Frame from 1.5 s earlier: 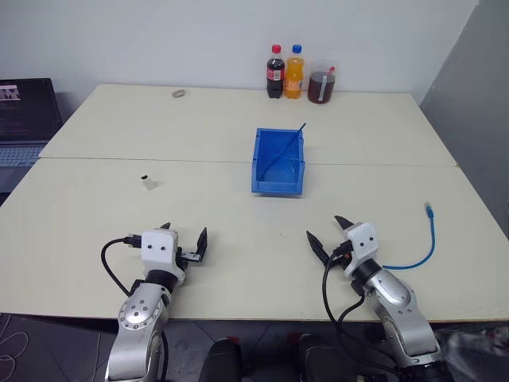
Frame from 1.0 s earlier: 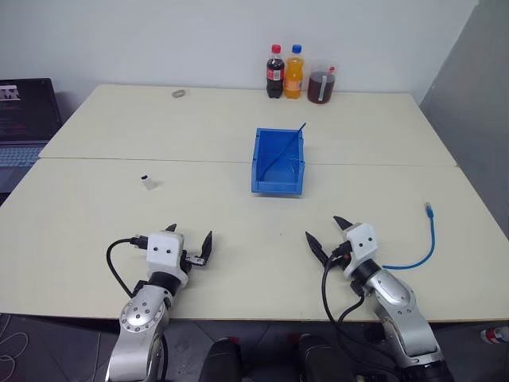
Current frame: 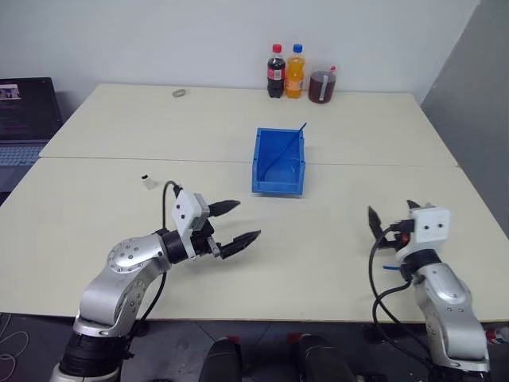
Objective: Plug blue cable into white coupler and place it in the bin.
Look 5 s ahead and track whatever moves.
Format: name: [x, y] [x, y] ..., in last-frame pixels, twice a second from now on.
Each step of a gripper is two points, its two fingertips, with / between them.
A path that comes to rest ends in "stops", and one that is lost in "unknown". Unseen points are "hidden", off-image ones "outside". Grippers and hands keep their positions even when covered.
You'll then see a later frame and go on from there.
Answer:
blue network cable: [429, 251] [430, 253] [431, 254] [425, 250] [310, 248] [273, 243] [273, 243] [276, 244] [277, 239] [301, 213] [324, 188]
white coupler: [148, 182] [146, 183] [145, 184] [139, 186] [133, 187] [145, 181] [146, 181] [150, 181] [151, 181] [146, 182] [142, 184]
left gripper: [240, 202]/[261, 231] [248, 209]/[265, 240] [257, 216]/[269, 250] [257, 222]/[266, 256] [196, 228]/[210, 257] [185, 236]/[200, 263] [205, 224]/[218, 252] [221, 234]/[224, 251] [224, 242]/[226, 247] [243, 224]/[244, 231] [262, 207]/[262, 214]
right gripper: [369, 206]/[407, 200] [388, 219]/[413, 211] [407, 231]/[420, 222] [413, 232]/[414, 226] [277, 236]/[278, 232] [249, 244]/[247, 231] [266, 258]/[270, 232] [267, 248]/[276, 224] [271, 247]/[281, 222] [264, 229]/[275, 211] [256, 211]/[269, 201]

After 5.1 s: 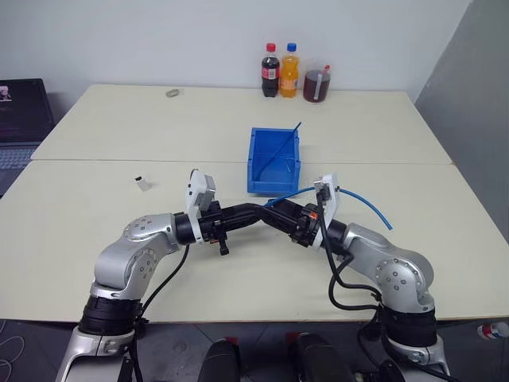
blue network cable: [326, 188] [328, 186] [329, 184] [330, 182] [332, 181] [332, 180] [335, 180] [337, 180] [338, 180] [357, 193] [359, 207]
white coupler: [142, 184] [142, 184] [142, 184] [142, 183] [143, 182] hidden hidden hidden hidden hidden [258, 250]
left gripper: [262, 207]/[262, 214] [263, 206]/[265, 214] [255, 205]/[261, 214] [210, 203]/[231, 216] [158, 194]/[192, 201] [130, 184]/[167, 185] [132, 178]/[164, 178] [139, 178]/[162, 178] [146, 178]/[161, 178] [202, 210]/[209, 215] [266, 250]/[266, 262]
right gripper: [256, 210]/[268, 200] [258, 207]/[265, 200] [260, 204]/[263, 200] [260, 203]/[263, 199] [262, 203]/[266, 198] [264, 202]/[267, 197] [266, 201]/[269, 196] [267, 200]/[271, 196] [269, 200]/[272, 196] [282, 216]/[285, 211] [283, 237]/[286, 230]

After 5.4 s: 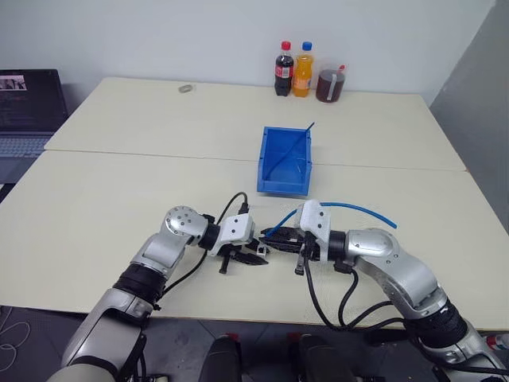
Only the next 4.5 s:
blue network cable: [328, 205] [317, 212] [315, 210] [311, 211] [308, 210] [313, 204] [351, 134] [334, 113] [309, 126] [294, 134]
white coupler: [262, 250] [261, 251] [262, 251] [264, 251] [263, 251] [268, 249] [278, 181] [279, 158] [283, 165] [285, 169]
left gripper: [270, 251]/[269, 263] [269, 251]/[269, 263] [269, 251]/[269, 263] [271, 250]/[272, 262] [271, 250]/[271, 262] [259, 240]/[263, 266] [248, 192]/[263, 220] [231, 166]/[252, 191] [204, 160]/[229, 182] [188, 156]/[215, 177]
right gripper: [259, 239]/[262, 232] [256, 245]/[258, 239] [258, 246]/[260, 240] [258, 247]/[260, 240] [257, 247]/[259, 240] [263, 240]/[266, 233] [281, 169]/[285, 163] [294, 148]/[303, 139] [315, 161]/[331, 147] [327, 169]/[348, 151]

